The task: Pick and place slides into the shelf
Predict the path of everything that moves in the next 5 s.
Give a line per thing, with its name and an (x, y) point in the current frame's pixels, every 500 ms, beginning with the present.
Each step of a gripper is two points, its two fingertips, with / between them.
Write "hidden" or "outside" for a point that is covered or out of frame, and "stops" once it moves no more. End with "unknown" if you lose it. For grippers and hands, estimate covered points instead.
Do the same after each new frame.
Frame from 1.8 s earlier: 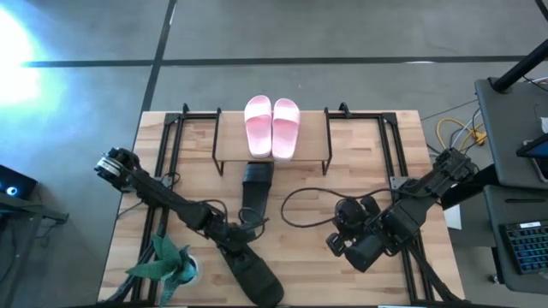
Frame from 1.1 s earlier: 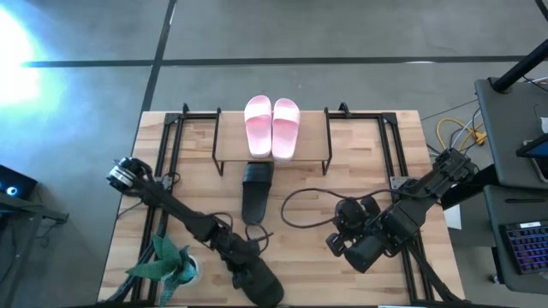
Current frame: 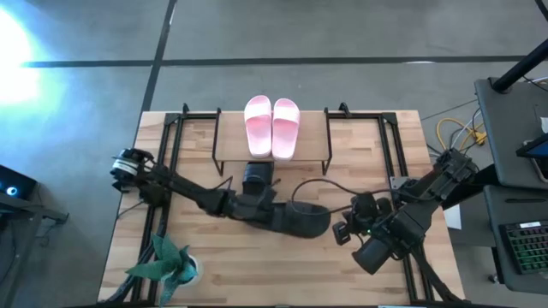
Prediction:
black slide sandal: (286, 217) (289, 216) (288, 226) (289, 212) (288, 217) (291, 217) (292, 217) (294, 217) (297, 217) (296, 215) (294, 205)
robot's left gripper: (297, 220)/(297, 220) (302, 217)/(304, 216) (303, 229)/(306, 228) (306, 210)/(310, 208) (289, 226)/(293, 231) (272, 218)/(271, 229) (250, 209)/(250, 222) (247, 216)/(247, 229) stops
robot's right gripper: (343, 213)/(343, 213) (342, 214)/(342, 214) (342, 215)/(342, 215) (335, 222)/(335, 222) (331, 227)/(331, 227) (316, 243)/(316, 243) (297, 244)/(297, 244) (291, 233)/(291, 233) (330, 223)/(330, 223) (318, 238)/(318, 238) (321, 208)/(321, 208)

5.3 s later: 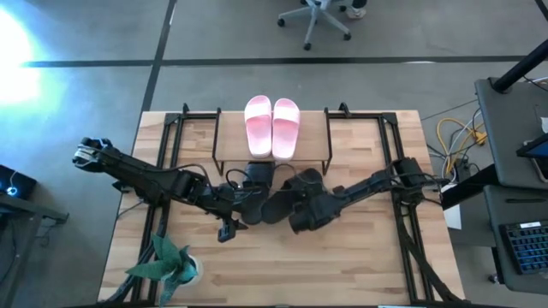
black slide sandal: (292, 196) (292, 196) (295, 199) (298, 201) (303, 203) (299, 198) (291, 192) stops
robot's left gripper: (248, 214)/(248, 227) (248, 214)/(248, 227) (248, 214)/(249, 226) (249, 213)/(249, 226) (249, 213)/(250, 226) (249, 213)/(249, 226) (248, 213)/(249, 225) (243, 220)/(244, 232) (237, 225)/(239, 237) stops
robot's right gripper: (318, 195)/(318, 195) (304, 201)/(304, 201) (294, 206)/(294, 206) (313, 205)/(313, 205) (325, 213)/(325, 213) (317, 199)/(317, 199) (303, 180)/(303, 180) (316, 211)/(316, 211) (305, 210)/(305, 210) (299, 204)/(299, 204) (299, 217)/(299, 217)

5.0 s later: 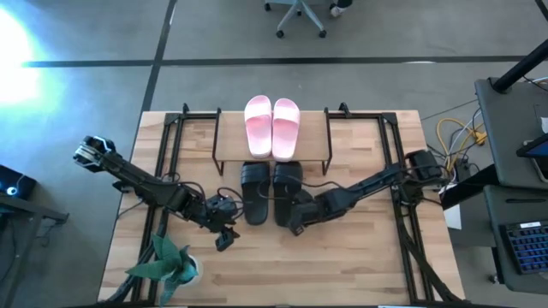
robot's left gripper: (236, 225)/(240, 236) (233, 228)/(237, 238) (232, 228)/(237, 237) (230, 218)/(237, 225) (232, 203)/(235, 207) (236, 196)/(236, 196) (244, 186)/(244, 187) (252, 187)/(252, 188) (257, 183)/(257, 184) (250, 186)/(250, 186) (240, 197)/(240, 198)
robot's right gripper: (299, 217)/(299, 217) (304, 202)/(304, 202) (298, 194)/(298, 194) (305, 199)/(305, 199) (308, 217)/(308, 217) (306, 218)/(306, 218) (306, 218)/(306, 218) (307, 218)/(307, 218) (308, 217)/(308, 217) (309, 215)/(309, 215) (311, 214)/(311, 214)

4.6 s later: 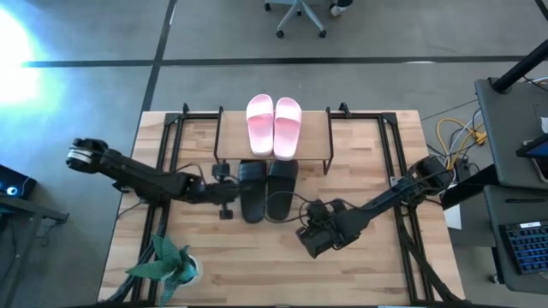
black slide sandal: (282, 187) (282, 187) (283, 186) (288, 182) (289, 181) (289, 181) (289, 181) (289, 181) (291, 169) (291, 161) (291, 160)
black slide sandal: (253, 189) (253, 189) (255, 187) (260, 183) stops
robot's left gripper: (245, 189)/(245, 189) (241, 195)/(241, 195) (246, 192)/(246, 192) (246, 187)/(247, 187) (246, 209)/(246, 210) (247, 224)/(247, 225) (248, 225)/(248, 226) (249, 226)/(249, 226) stops
robot's right gripper: (309, 215)/(309, 215) (312, 214)/(312, 214) (312, 214)/(312, 214) (313, 215)/(313, 215) (312, 220)/(312, 220) (300, 221)/(300, 221) (291, 225)/(291, 225) (289, 216)/(289, 216) (290, 201)/(290, 201) (293, 194)/(293, 194) (282, 225)/(282, 225)

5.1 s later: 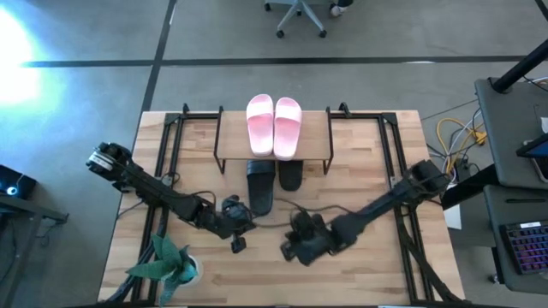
black slide sandal: (261, 182) (261, 182) (261, 176) (262, 165) (262, 161) stops
robot's left gripper: (256, 226)/(256, 227) (259, 232)/(260, 233) (261, 218)/(261, 218) (263, 194)/(263, 195) (266, 203)/(266, 204) (237, 208)/(238, 208) (230, 205)/(231, 205) (234, 205)/(234, 206) (254, 205)/(254, 205) (262, 191)/(263, 192) (265, 213)/(266, 213)
robot's right gripper: (285, 233)/(285, 233) (304, 260)/(304, 260) (310, 256)/(310, 256) (308, 251)/(308, 251) (303, 243)/(303, 243) (297, 218)/(297, 218) (291, 200)/(291, 200) (288, 204)/(288, 204) (305, 212)/(305, 212) (307, 215)/(307, 215) (303, 221)/(303, 221)

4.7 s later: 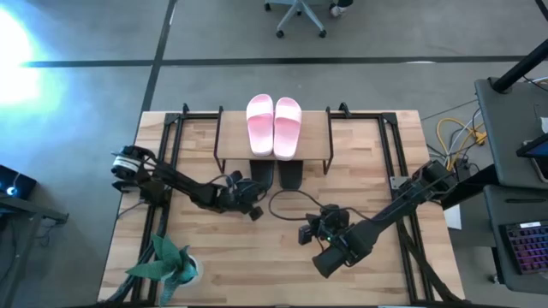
robot's left gripper: (263, 189)/(263, 190) (257, 218)/(257, 218) (235, 188)/(235, 189) (218, 177)/(218, 177) (208, 174)/(208, 174) (209, 174)/(209, 174) (209, 172)/(209, 172) (209, 173)/(209, 173) (211, 178)/(211, 178) (214, 180)/(214, 180) (216, 174)/(216, 174)
robot's right gripper: (307, 215)/(308, 215) (280, 217)/(280, 217) (277, 184)/(277, 184) (307, 160)/(307, 160) (322, 168)/(322, 168) (328, 173)/(328, 173) (331, 189)/(331, 189) (349, 181)/(349, 181) (351, 184)/(351, 184) (351, 190)/(351, 190) (354, 192)/(354, 192)

